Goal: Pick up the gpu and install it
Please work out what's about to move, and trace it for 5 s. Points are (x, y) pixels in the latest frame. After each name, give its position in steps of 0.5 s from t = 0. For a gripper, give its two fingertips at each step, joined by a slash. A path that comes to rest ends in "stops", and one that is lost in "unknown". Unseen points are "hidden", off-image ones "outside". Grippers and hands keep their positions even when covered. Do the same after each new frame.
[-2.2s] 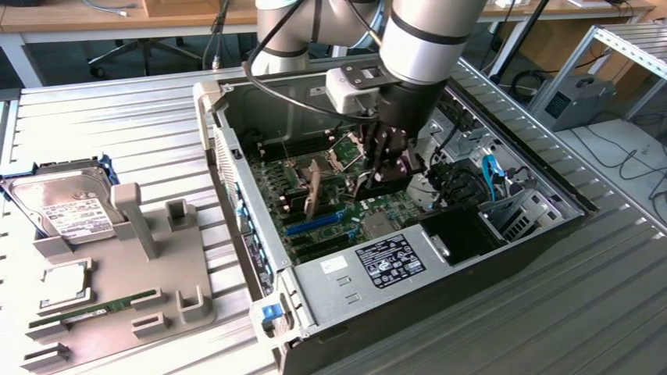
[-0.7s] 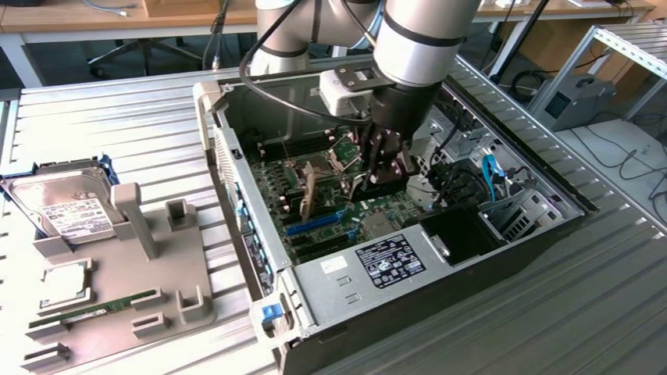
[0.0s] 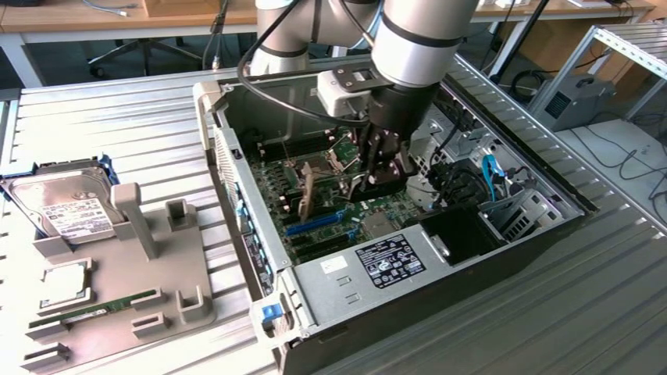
graphics card with metal bracket: (355, 189) (354, 189) (354, 189) (353, 190) (352, 190) (352, 191) (350, 191) (349, 192) (340, 196) (330, 200) (320, 204)
black robot gripper: (366, 186)/(363, 180) (365, 186)/(362, 180) (364, 187)/(361, 181) (363, 188)/(360, 181) (363, 188)/(360, 182) (362, 189)/(359, 182) (361, 189)/(358, 183) (359, 190)/(356, 184) (350, 194)/(347, 188) (339, 198)/(336, 192) (328, 203)/(325, 196)

